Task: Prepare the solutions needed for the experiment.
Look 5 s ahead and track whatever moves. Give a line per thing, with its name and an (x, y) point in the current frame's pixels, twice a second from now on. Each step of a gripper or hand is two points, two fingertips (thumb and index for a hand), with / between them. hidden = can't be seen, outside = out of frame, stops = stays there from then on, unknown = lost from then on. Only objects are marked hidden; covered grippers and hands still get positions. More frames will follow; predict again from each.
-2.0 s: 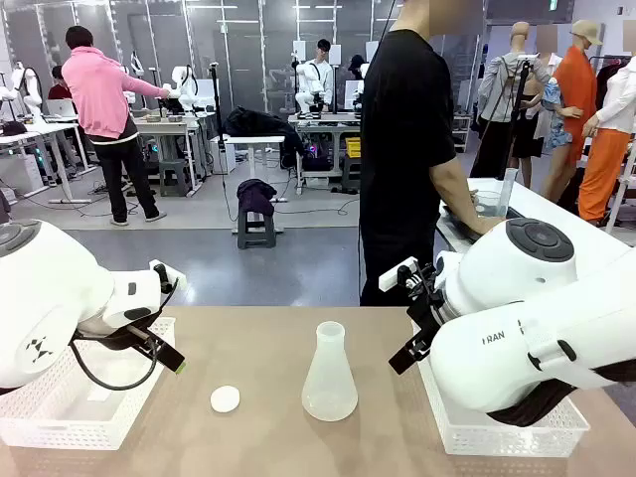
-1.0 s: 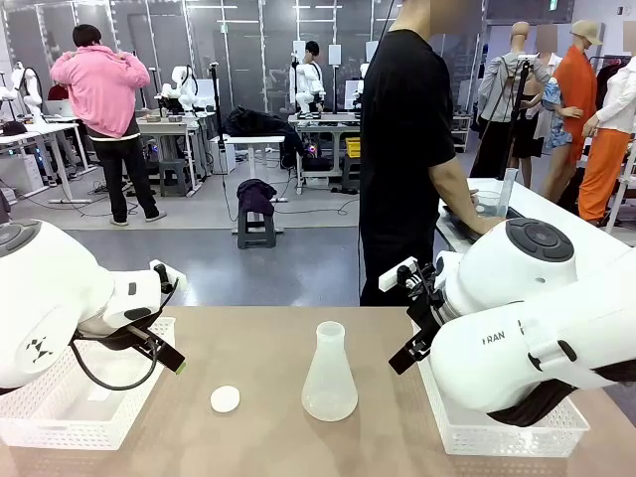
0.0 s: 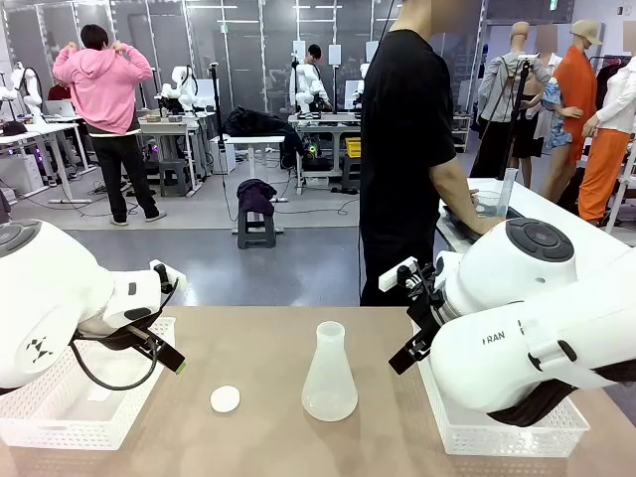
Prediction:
clear graduated cylinder: (506, 195) (506, 195) (506, 195) (506, 195) (504, 194) (487, 191) (430, 195) (363, 201) (298, 205) (287, 219) (279, 228)
clear plastic beaker: (487, 206) (487, 206) (487, 206) hidden (487, 206) (484, 205) (471, 200) (421, 202) (359, 204) (348, 227) (363, 244)
hand on the left: (503, 218)/(510, 223) (503, 218)/(510, 223) (499, 225)/(506, 230) (497, 229)/(505, 234) (496, 224)/(506, 230) (481, 208)/(490, 214) (430, 211)/(435, 218) (367, 216)/(370, 230) (306, 220)/(305, 230) (295, 231)/(293, 246) (289, 237)/(280, 257)
hand on the right: (476, 192)/(477, 203) (476, 192)/(477, 203) (476, 192)/(477, 203) (476, 192)/(477, 202) (476, 191)/(477, 201) (475, 189)/(475, 199) (460, 183)/(462, 193) (415, 182)/(419, 190) (365, 180)/(376, 187) (362, 202)/(373, 210) (377, 215)/(384, 225)
robot's left gripper: (182, 369)/(149, 348) (171, 346)/(135, 335) (123, 332)/(94, 342) (116, 313)/(96, 331) (113, 255)/(113, 295) (107, 235)/(116, 288) stops
robot's right gripper: (430, 342)/(396, 368) (449, 322)/(413, 343) (477, 268)/(440, 267) (467, 262)/(445, 223) (475, 282)/(456, 233) (464, 281)/(447, 229) (461, 285)/(443, 236) (471, 281)/(451, 240) (481, 235)/(475, 236) (487, 242)/(508, 254) (483, 239)/(501, 249)

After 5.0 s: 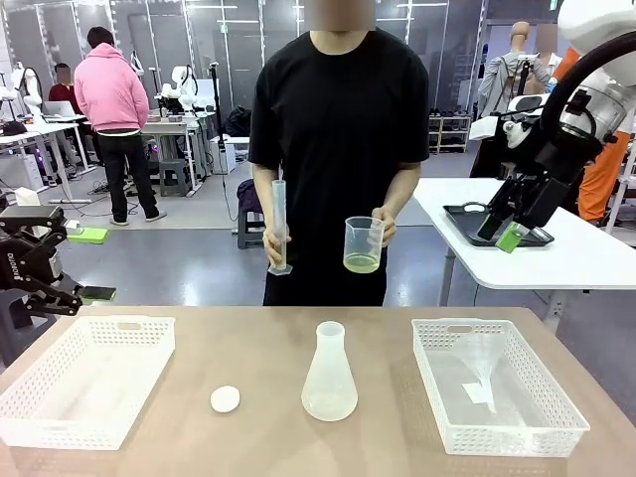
translucent plastic funnel: (481, 364) (481, 364) (481, 364) (481, 364) (481, 364) (481, 364) (481, 364) (481, 364) (481, 364) (482, 361) (481, 344)
clear graduated cylinder: (279, 228) (255, 247) (236, 259) (238, 260) (250, 260) (258, 259) stops
clear plastic beaker: (363, 244) (354, 254) (339, 254) (334, 258) (338, 263) (343, 268) (345, 270) (342, 270) stops
hand on the left: (289, 237)/(280, 257) (266, 256)/(259, 276) (249, 267)/(243, 288) (251, 267)/(246, 290) (264, 267)/(259, 290) (271, 264)/(265, 286) stops
hand on the right: (377, 215)/(384, 225) (359, 220)/(370, 229) (340, 219)/(352, 228) (339, 222)/(351, 232) (349, 229)/(359, 239) (356, 234)/(367, 243) (358, 235)/(370, 244) (356, 235)/(367, 244) stops
robot's right gripper: (483, 239)/(501, 249) (484, 263)/(496, 279) (485, 293)/(497, 311) (485, 292)/(498, 310) (487, 301)/(500, 321) (482, 332)/(495, 353) (479, 345)/(494, 366) (482, 351)/(496, 366) (483, 355)/(489, 360) (486, 350)/(487, 350) (486, 344)/(487, 345)

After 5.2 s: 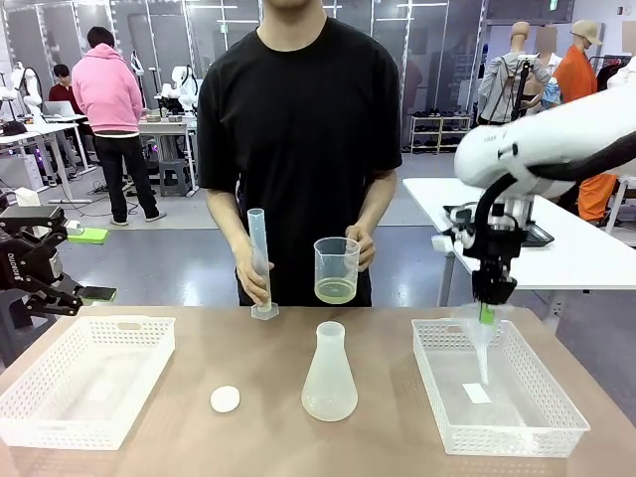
translucent plastic funnel: (481, 333) (479, 271) (487, 246) (485, 242) (405, 219) (333, 209) (323, 212) (324, 222) (333, 256) (335, 271) (333, 280)
robot's right gripper: (485, 324)/(486, 325) (486, 261)/(487, 262) (498, 231)/(499, 233) (495, 233)/(497, 236) (433, 216)/(434, 219) (344, 203)/(346, 206) (342, 209)/(344, 212) (342, 218)/(344, 221) (351, 257)/(353, 260) (350, 271)/(352, 274) (346, 279)/(348, 282)

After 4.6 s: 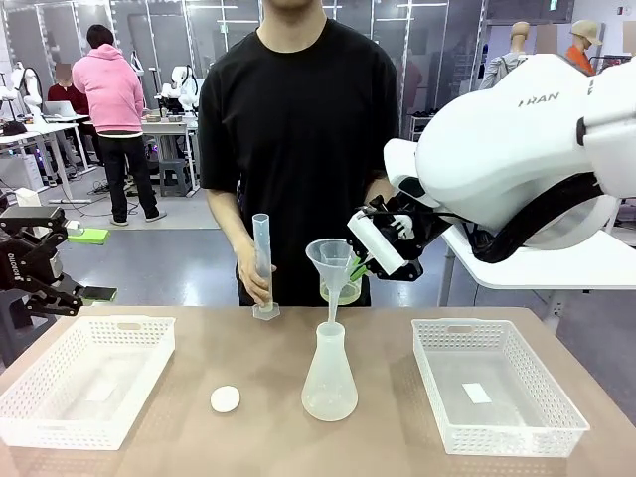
translucent plastic funnel: (335, 273) (332, 281) (331, 294) (330, 309) (329, 320) stops
clear plastic beaker: (341, 272) (340, 272) (338, 271) (336, 270) (336, 268) (338, 266) (341, 266) (346, 267) (354, 269) (364, 268) (374, 267)
hand on the left: (275, 268)/(267, 287) (274, 268)/(266, 288) (274, 268)/(266, 288) (273, 268)/(265, 288) (273, 267)/(266, 286) (273, 266)/(266, 284) (275, 266)/(268, 283) (275, 266)/(268, 284) (269, 268)/(261, 286) (265, 268)/(256, 288) (264, 267)/(255, 290)
hand on the right: (356, 236)/(367, 246) (355, 236)/(366, 246) (352, 235)/(363, 245) (351, 234)/(362, 244) (351, 232)/(362, 242) (352, 231)/(364, 241) (355, 230)/(366, 240) (357, 231)/(370, 241) (363, 233)/(375, 243) (368, 232)/(381, 240) (373, 228)/(386, 236)
robot's right gripper: (349, 273)/(351, 275) (346, 281)/(348, 284) (344, 292)/(346, 295) (343, 306)/(346, 310) (339, 308)/(351, 323) (339, 308)/(351, 323) (339, 308)/(351, 323) (341, 300)/(352, 315) (395, 253)/(406, 269) (477, 293)/(485, 307) (479, 291)/(486, 306)

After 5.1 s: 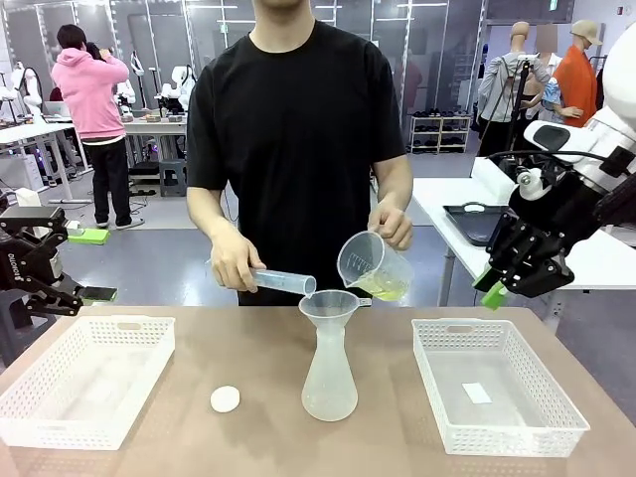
clear graduated cylinder: (262, 278) (261, 274) (259, 269) (255, 264) (258, 260) (261, 257) (263, 260) (264, 263) (260, 254) stops
clear plastic beaker: (376, 266) (375, 267) (375, 270) (374, 267) (375, 263) (370, 262) (368, 265) (365, 261) (356, 260) (362, 260) (367, 259)
hand on the left: (264, 267)/(254, 290) (266, 262)/(254, 284) (264, 257)/(251, 280) (262, 253)/(248, 275) (266, 250)/(249, 271) (270, 248)/(251, 267) (270, 249)/(254, 269) (268, 253)/(260, 276) (267, 257)/(269, 276) (265, 256)/(266, 272) (263, 254)/(263, 267)
hand on the right: (374, 228)/(387, 235) (362, 233)/(378, 236) (355, 237)/(369, 237) (348, 236)/(361, 235) (344, 235)/(356, 233) (334, 238)/(344, 235) (334, 237)/(345, 235) (354, 225)/(368, 230) (368, 226)/(379, 235) (366, 227)/(377, 235) (364, 229)/(375, 236)
robot's right gripper: (479, 290)/(487, 305) (537, 356)/(541, 361) (509, 354)/(510, 340) (495, 243)/(499, 222) (492, 249)/(495, 228) (485, 255)/(490, 226) (481, 273)/(493, 223) stops

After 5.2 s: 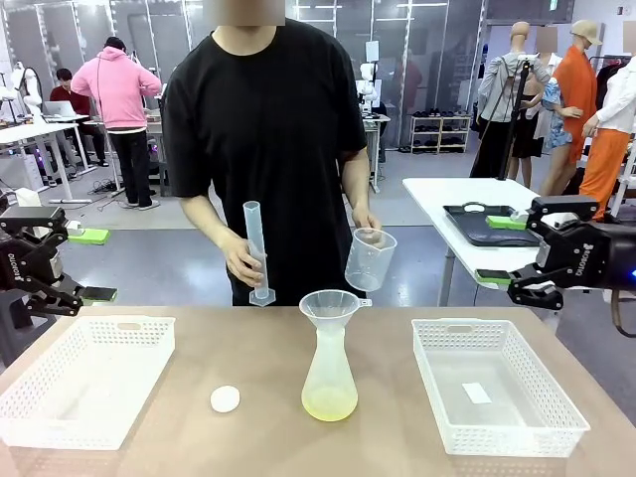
clear graduated cylinder: (257, 253) (327, 274) (396, 295) (439, 308) (444, 312) (448, 315) stops
clear plastic beaker: (370, 259) (415, 290) (461, 321) (488, 340) (489, 344) stops
hand on the left: (262, 253)/(261, 265) (332, 273)/(331, 287) (401, 293)/(400, 309) (412, 303)/(411, 319) (334, 299)/(332, 311) (256, 294)/(252, 303) (235, 303)/(228, 313) (237, 304)/(230, 314) (240, 304)/(235, 314) (243, 305)/(237, 314) (246, 305)/(240, 315)
hand on the right: (363, 230)/(375, 236) (411, 258)/(424, 264) (460, 286)/(473, 291) (471, 300)/(482, 305) (426, 294)/(433, 299) (381, 287)/(385, 293) (363, 291)/(371, 297) (362, 292)/(370, 298) (369, 299)/(379, 305) (372, 301)/(382, 307) (375, 302)/(386, 308)
robot's right gripper: (477, 273)/(488, 223) (423, 242)/(419, 203) (377, 244)/(362, 222) (389, 243)/(375, 219) (381, 246)/(366, 237) (354, 267)/(340, 268) (350, 280)/(340, 285) (350, 280)/(340, 285) (343, 292)/(334, 298) (339, 306)/(334, 312) (337, 308)/(336, 310)

